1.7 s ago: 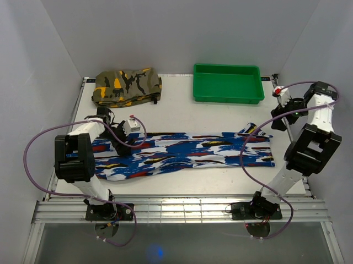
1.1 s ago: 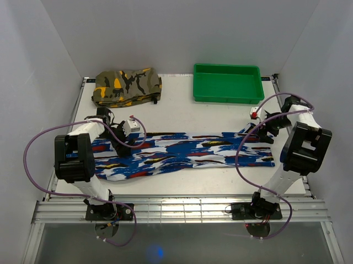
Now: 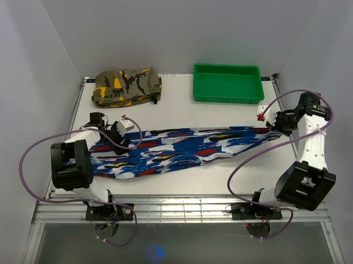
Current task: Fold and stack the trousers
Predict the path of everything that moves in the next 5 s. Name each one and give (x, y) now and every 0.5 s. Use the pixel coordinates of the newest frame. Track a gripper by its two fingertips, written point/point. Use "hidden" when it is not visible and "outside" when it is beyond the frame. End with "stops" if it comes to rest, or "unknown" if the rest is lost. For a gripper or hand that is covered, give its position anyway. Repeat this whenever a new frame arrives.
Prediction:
blue patterned trousers: (167, 150) (168, 149) (168, 150) (170, 160) (170, 161) (170, 161) (170, 161) (170, 161) (170, 158) stops
robot's left gripper: (120, 141)/(128, 151) (116, 139)/(123, 148) (112, 138)/(120, 149) (110, 135)/(117, 147) (132, 136)/(136, 146) (139, 140)/(143, 151) (140, 142)/(142, 149) (141, 144)/(141, 144) (137, 133)/(142, 142) (134, 153)/(138, 163) (140, 166)/(142, 170)
robot's right gripper: (273, 130)/(273, 130) (270, 138)/(270, 138) (265, 134)/(265, 134) (270, 138)/(274, 130) (226, 141)/(227, 136) (215, 149)/(216, 144) (217, 147)/(217, 147) (218, 145)/(218, 145) (215, 139)/(218, 130) (208, 168)/(207, 163) (215, 171)/(215, 170)

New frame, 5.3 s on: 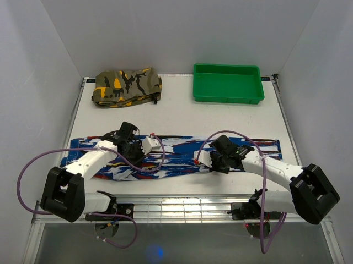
blue patterned trousers: (169, 156) (166, 156) (167, 156) (167, 155) (168, 155) (168, 154) (174, 149) (169, 146) (154, 148) (148, 148) (143, 149)
robot's left gripper: (140, 165)/(140, 165) (132, 162)/(134, 169) (112, 149)/(119, 158) (109, 163)/(117, 166) (109, 162)/(119, 165) (110, 158)/(120, 162) (114, 154)/(124, 159) (120, 153)/(131, 159) (120, 153)/(132, 156) (121, 152)/(133, 152) (122, 144)/(134, 144)
robot's right gripper: (217, 169)/(217, 169) (225, 172)/(225, 172) (227, 170)/(227, 162) (247, 161)/(252, 155) (260, 135)/(274, 130) (266, 156)/(279, 156) (273, 145)/(273, 145) (259, 121)/(259, 121) (197, 128)/(198, 128) (168, 139)/(169, 139) (161, 144)/(161, 144)

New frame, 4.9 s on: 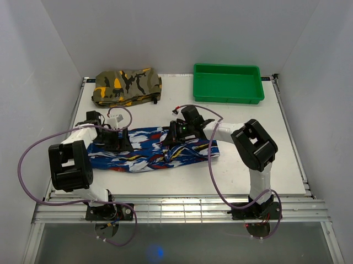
robot's left gripper: (121, 151)/(133, 150) (123, 137)/(135, 137) (132, 132)/(142, 135) (141, 149)/(151, 147) (146, 152)/(152, 148) (148, 141)/(148, 141) (145, 149)/(145, 149) (138, 145)/(147, 144) (152, 153)/(154, 152) (152, 160)/(156, 156) (135, 128)/(142, 126)
robot's right gripper: (162, 145)/(162, 145) (156, 142)/(156, 142) (167, 123)/(173, 125) (200, 157)/(211, 149) (208, 157)/(218, 144) (208, 153)/(217, 141) (202, 146)/(209, 136) (189, 150)/(194, 147) (187, 149)/(191, 147) (201, 140)/(208, 140) (202, 140)/(208, 141)

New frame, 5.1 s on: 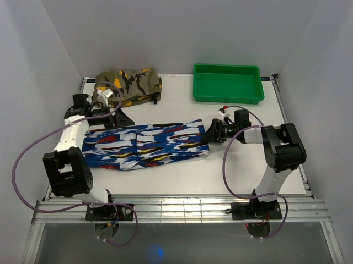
blue patterned trousers: (140, 146) (154, 145) (165, 142) (176, 139) (185, 136) (185, 136) (179, 137) (171, 138) (166, 141) (164, 140) (162, 140)
robot's left gripper: (127, 125)/(135, 123) (87, 128)/(101, 123) (107, 146)/(117, 142) (122, 147)/(129, 143) (127, 144)/(134, 139) (128, 141)/(133, 136) (134, 144)/(134, 144) (137, 150)/(137, 150) stops
robot's right gripper: (200, 139)/(206, 140) (214, 139)/(214, 139) (249, 130)/(249, 130) (244, 119)/(244, 119) (229, 113)/(229, 113) (229, 111)/(229, 111) (209, 109)/(209, 109) (174, 117)/(174, 117) (149, 130)/(149, 130) (138, 140)/(138, 140) (133, 142)/(133, 142)

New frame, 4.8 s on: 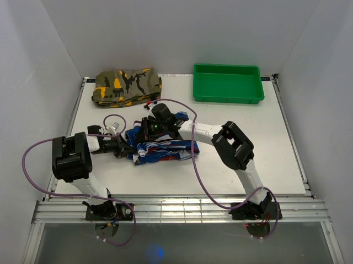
blue patterned trousers: (163, 140) (161, 139) (158, 139) (158, 139) (157, 139) (155, 137) stops
robot's left gripper: (138, 151)/(138, 151) (138, 152)/(138, 152) (117, 145)/(122, 140) (104, 135)/(109, 130) (137, 138)/(139, 137) (130, 150)/(131, 147) (122, 133)/(125, 131) (136, 154)/(137, 151) (123, 146)/(126, 143) (111, 145)/(120, 140) (106, 146)/(113, 136)
robot's right gripper: (135, 142)/(135, 142) (132, 145)/(132, 145) (131, 144)/(131, 144) (123, 144)/(131, 142) (165, 130)/(167, 129) (164, 157)/(167, 158) (161, 145)/(166, 144) (162, 147)/(167, 148) (163, 142)/(169, 142) (158, 136)/(167, 123) (140, 162)/(140, 145)

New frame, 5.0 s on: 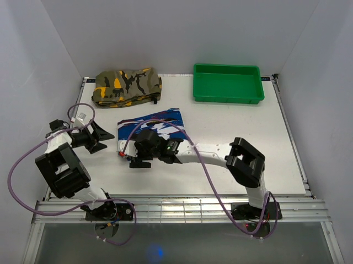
blue patterned trousers: (154, 135) (154, 135) (158, 129) (160, 127) (159, 129) (159, 131) (158, 132) (156, 134) (155, 133) (150, 132) (135, 94)
robot's left gripper: (107, 145)/(114, 136) (106, 147)/(113, 137) (107, 151)/(113, 139) (110, 144)/(115, 132) (127, 144)/(132, 131) (132, 142)/(134, 133) (133, 138)/(133, 137) (130, 145)/(131, 144) (130, 146)/(130, 144) (124, 139)/(125, 138) (108, 106)/(110, 105)
robot's right gripper: (138, 160)/(139, 142) (140, 156)/(139, 147) (140, 144)/(141, 142) (144, 141)/(145, 139) (143, 144)/(144, 141) (142, 143)/(143, 141) (141, 147)/(145, 136) (189, 139)/(199, 137) (184, 145)/(190, 148) (181, 139)/(181, 139) (168, 103)/(168, 103)

